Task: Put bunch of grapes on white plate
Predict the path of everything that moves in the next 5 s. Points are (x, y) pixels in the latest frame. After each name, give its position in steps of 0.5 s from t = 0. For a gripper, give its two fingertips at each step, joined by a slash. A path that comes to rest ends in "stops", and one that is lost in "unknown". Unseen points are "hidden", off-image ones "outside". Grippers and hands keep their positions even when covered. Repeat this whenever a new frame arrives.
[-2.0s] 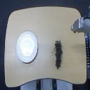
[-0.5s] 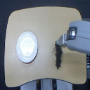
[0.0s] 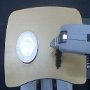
bunch of dark grapes: (58, 54) (58, 54) (58, 54) (58, 54) (58, 54) (58, 54) (57, 53) (56, 49) (54, 45) (45, 46) (32, 48)
robot gripper: (53, 48)/(64, 48) (52, 49)/(63, 49) (53, 51)/(63, 51) (54, 52)/(63, 52) (55, 52)/(61, 52) (56, 52)/(60, 52) (55, 51)/(59, 51) (54, 47)/(58, 47) (52, 43)/(56, 43) (43, 43)/(47, 43) (30, 46)/(34, 46)

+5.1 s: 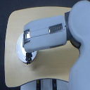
bunch of dark grapes: (29, 49) (23, 51) (22, 49) (25, 48) (26, 48) (27, 48) stops
robot gripper: (27, 46)/(31, 46) (22, 49)/(25, 48) (21, 46)/(24, 46) (23, 46)/(27, 46) (23, 46)/(28, 46) (21, 45)/(30, 45) (20, 44)/(31, 44) (18, 41)/(29, 42) (16, 37)/(27, 37) (18, 32)/(29, 32) (32, 29)/(43, 31)

